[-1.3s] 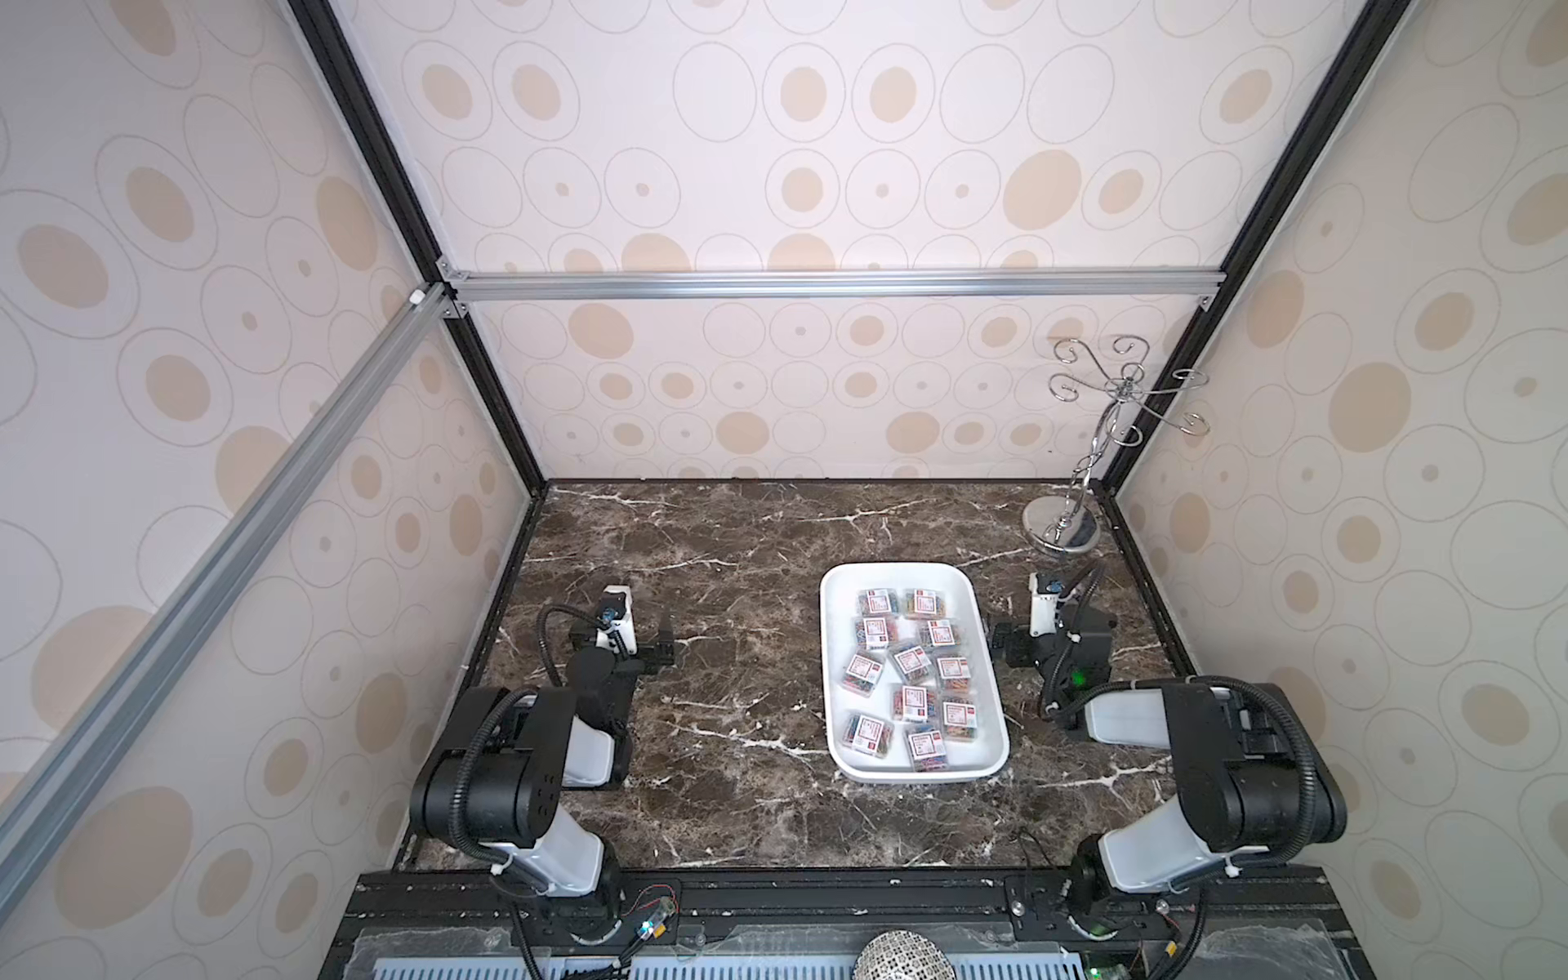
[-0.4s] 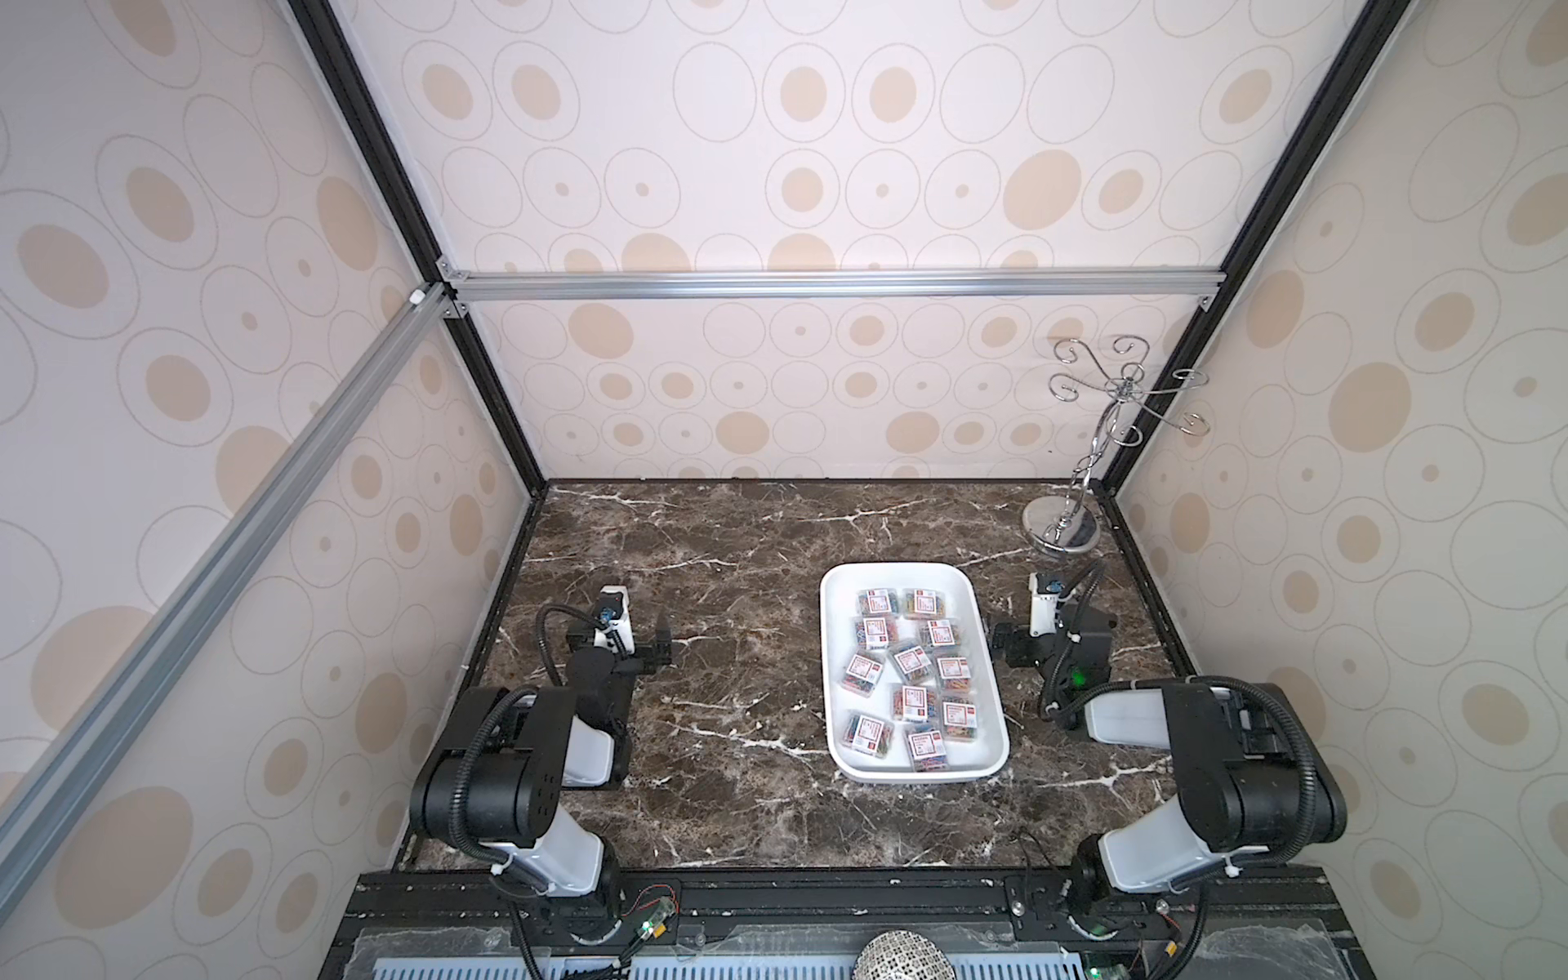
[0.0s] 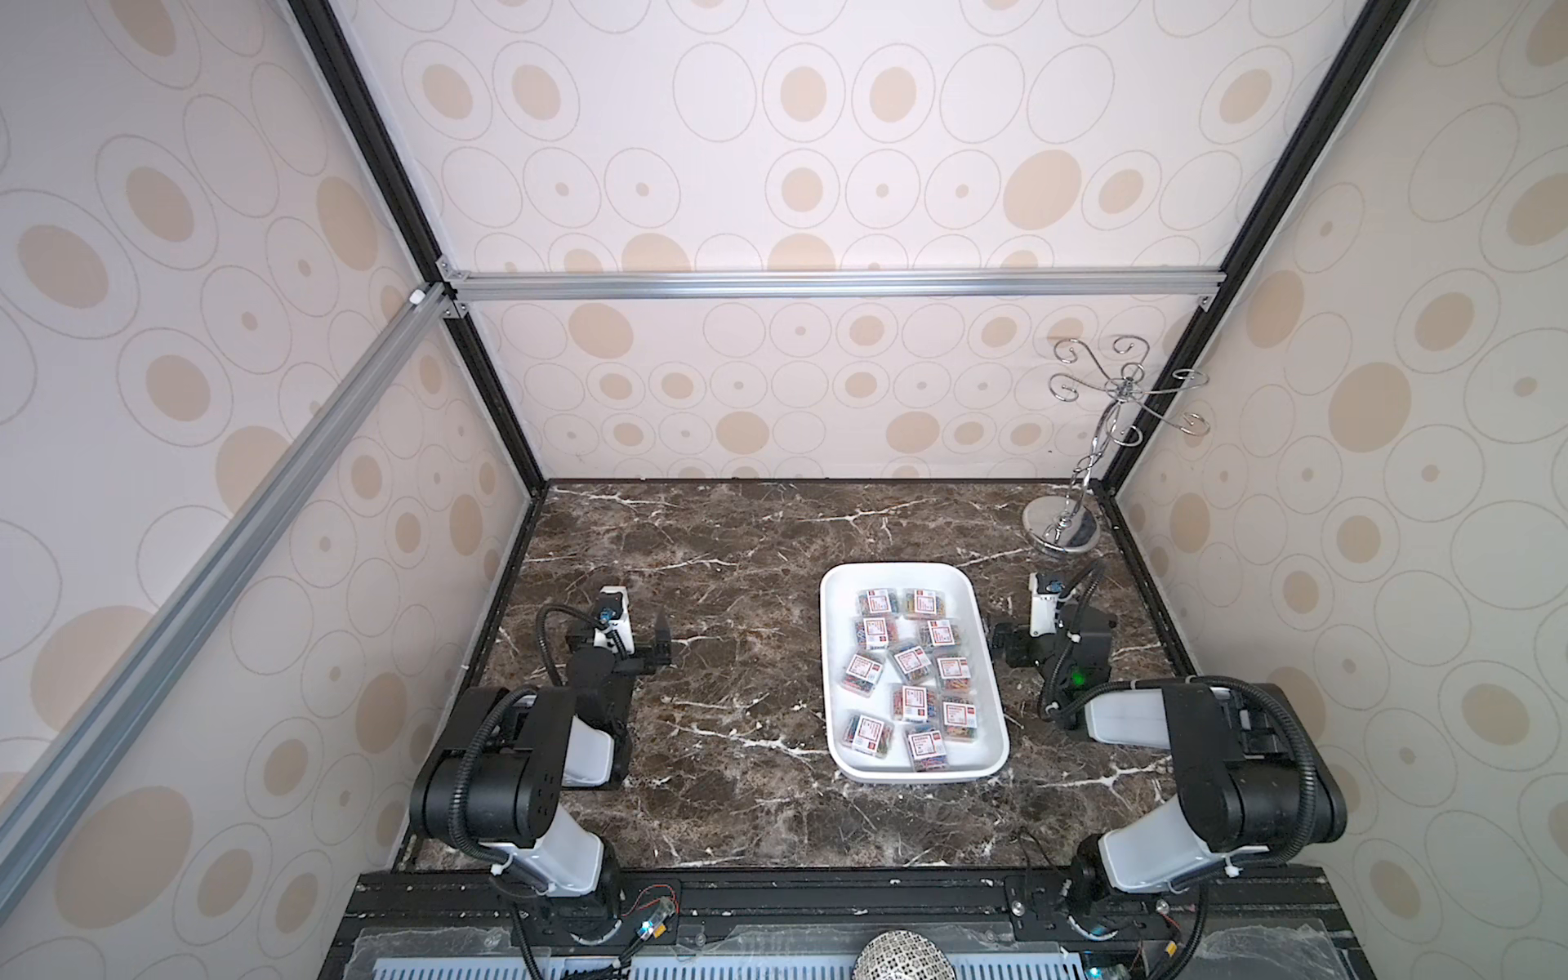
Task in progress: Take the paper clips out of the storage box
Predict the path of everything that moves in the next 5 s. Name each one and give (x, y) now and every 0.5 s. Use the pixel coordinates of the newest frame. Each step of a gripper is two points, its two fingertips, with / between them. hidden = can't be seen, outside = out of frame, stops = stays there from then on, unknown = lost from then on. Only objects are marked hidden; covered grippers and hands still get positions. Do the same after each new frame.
white storage box: (911, 669) (911, 669) (911, 669) (911, 669) (895, 661) (879, 653) (867, 644) stops
small box of paper clips: (862, 669) (862, 669) (862, 669) (862, 669) (848, 662) (834, 655) (824, 646) stops
small box of paper clips: (911, 661) (911, 661) (911, 661) (911, 661) (896, 654) (881, 647) (871, 639) stops
small box of paper clips: (877, 603) (877, 603) (877, 603) (877, 603) (864, 596) (851, 588) (843, 581) (840, 576) hidden hidden hidden
small box of paper clips: (921, 603) (921, 603) (921, 603) (921, 603) (908, 597) (895, 590) (886, 584) stops
small box of paper clips: (877, 632) (877, 632) (877, 632) (877, 632) (863, 625) (849, 618) (842, 609) (840, 603) hidden hidden hidden
small box of paper clips: (938, 635) (938, 635) (938, 635) (938, 635) (924, 627) (910, 620) (900, 612) stops
small box of paper clips: (953, 671) (953, 671) (953, 671) (953, 671) (938, 664) (922, 657) (911, 650) stops
small box of paper clips: (911, 703) (911, 703) (911, 703) (911, 703) (895, 695) (879, 687) (869, 677) stops
small box of paper clips: (958, 718) (958, 718) (958, 718) (958, 718) (942, 710) (925, 702) (914, 693) stops
small box of paper clips: (870, 735) (870, 735) (870, 735) (870, 735) (852, 725) (835, 715) (824, 706) stops
small box of paper clips: (926, 747) (926, 747) (926, 747) (926, 747) (909, 738) (891, 729) (881, 720) stops
left gripper: (588, 620)/(662, 620) (604, 595)/(673, 593) (621, 569)/(684, 566) (637, 544)/(696, 539) (676, 548)/(731, 546) (715, 552)/(767, 553) (761, 573)/(808, 581) (794, 601)/(838, 615) (802, 620)/(846, 639) (805, 632)/(849, 654) (803, 632)/(844, 654)
right gripper: (1000, 620)/(1078, 620) (991, 621)/(1052, 622) (983, 623)/(1026, 625) (975, 625)/(1000, 627) (957, 623)/(976, 624) (938, 621)/(953, 621) (927, 616)/(940, 616) (928, 613)/(943, 613) (939, 614)/(962, 616) stops

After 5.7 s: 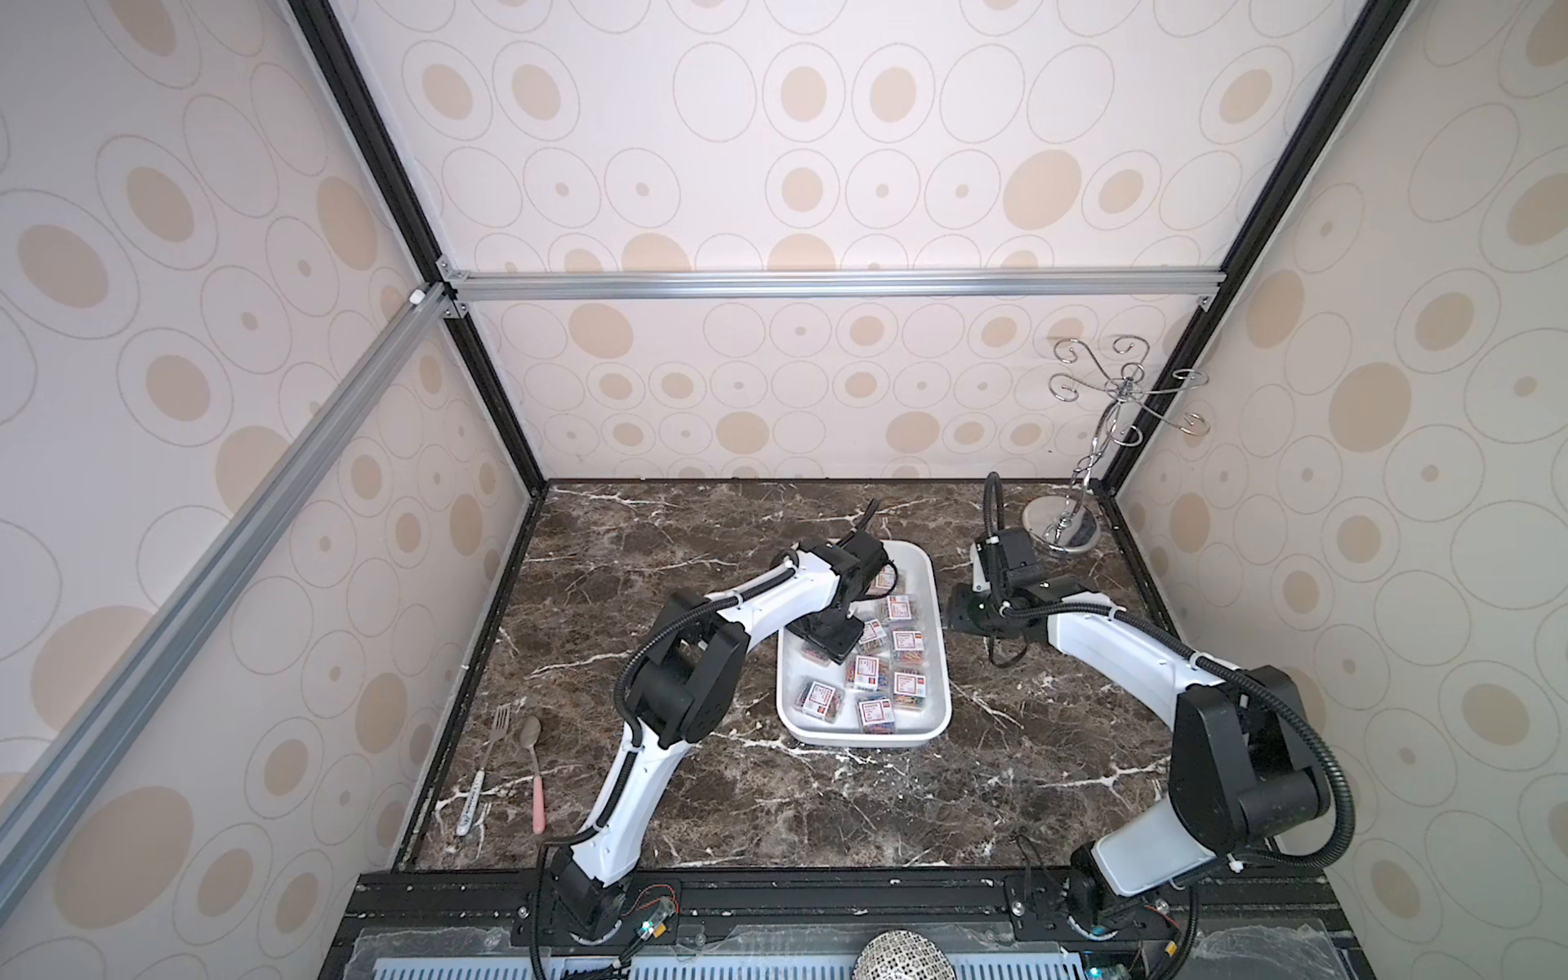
small box of paper clips: (821, 639) (821, 639) (818, 635) (816, 586) (797, 546) (716, 547) (653, 588) (615, 586) stops
left gripper: (801, 632)/(840, 654) (804, 632)/(835, 649) (804, 627)/(833, 642) (801, 578)/(832, 593) (782, 539)/(815, 552) (699, 545)/(736, 549) (636, 585)/(673, 590) (597, 584)/(634, 589) (596, 591)/(632, 593) (596, 593)/(635, 595) (588, 578)/(637, 580)

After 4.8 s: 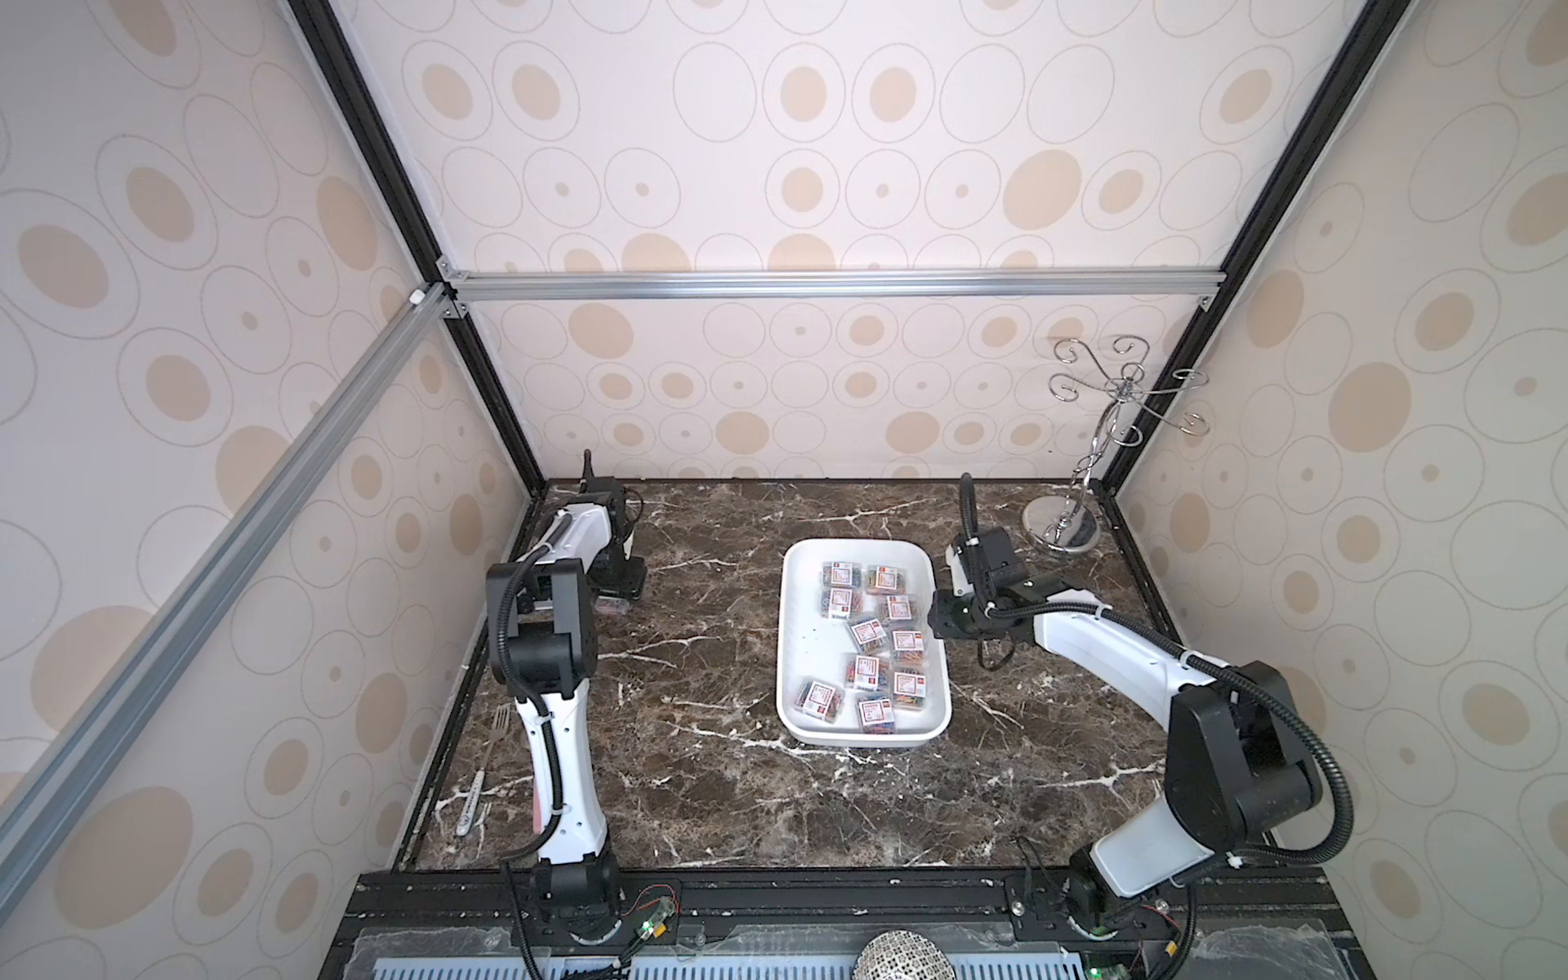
left gripper: (591, 593)/(639, 595) (583, 556)/(635, 556) (665, 543)/(719, 545) (734, 551)/(786, 556) (768, 571)/(819, 576) (794, 593)/(844, 598) (820, 615)/(870, 620) (831, 620)/(878, 621) stops
right gripper: (931, 625)/(958, 627) (929, 625)/(943, 625) (926, 618)/(939, 618) stops

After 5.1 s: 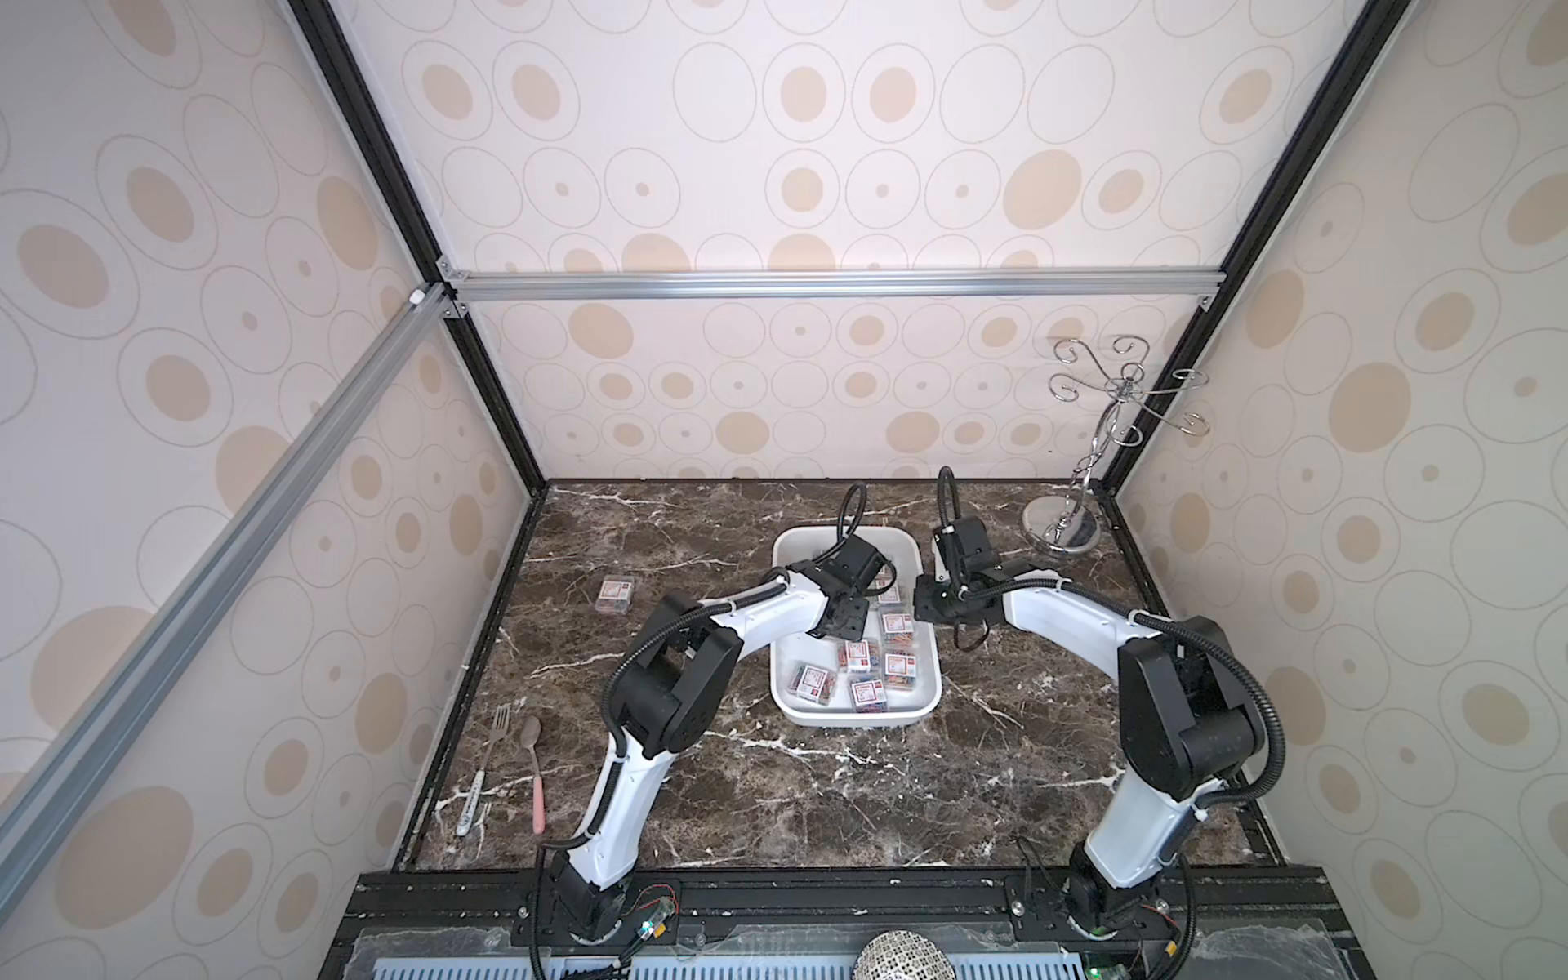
left gripper: (828, 627)/(867, 622) (828, 630)/(860, 627) (828, 625)/(860, 625) (839, 591)/(870, 591) (837, 565)/(869, 565) (796, 544)/(828, 546) (736, 539)/(768, 542) (693, 565)/(726, 567) (649, 590)/(683, 593) stops

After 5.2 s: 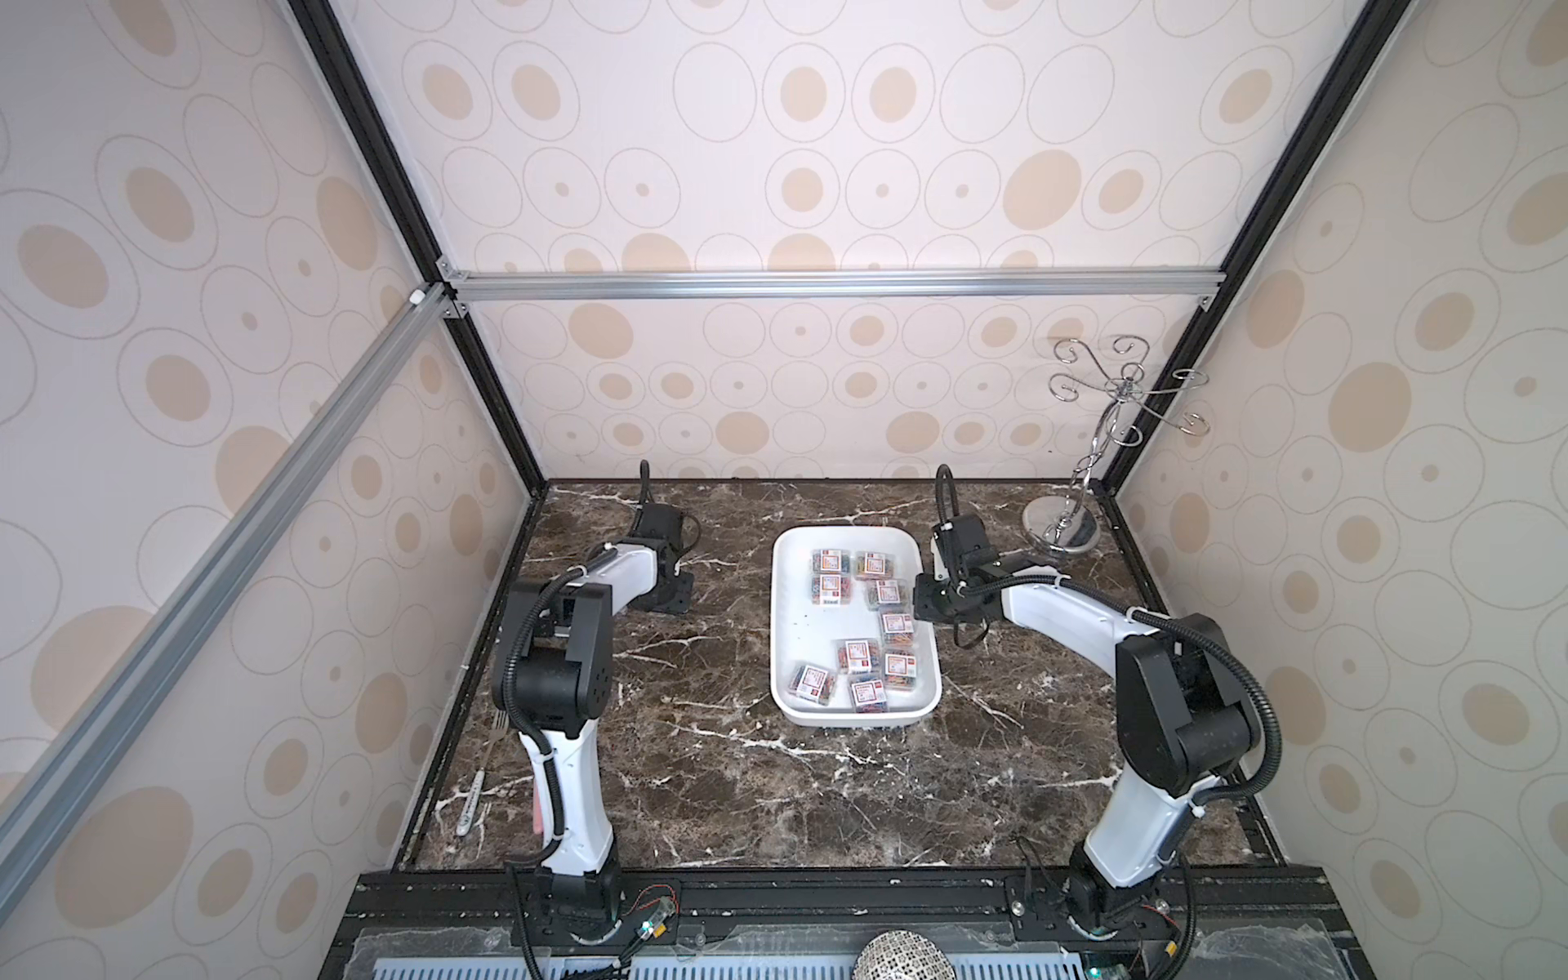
left gripper: (647, 598)/(681, 600) (643, 598)/(685, 600) (640, 596)/(690, 598) (653, 571)/(704, 572) (691, 555)/(741, 556) (764, 565)/(813, 571) (802, 576)/(847, 587) (808, 586)/(853, 598) (804, 592)/(848, 606) (804, 598)/(848, 612) (815, 603)/(859, 618)

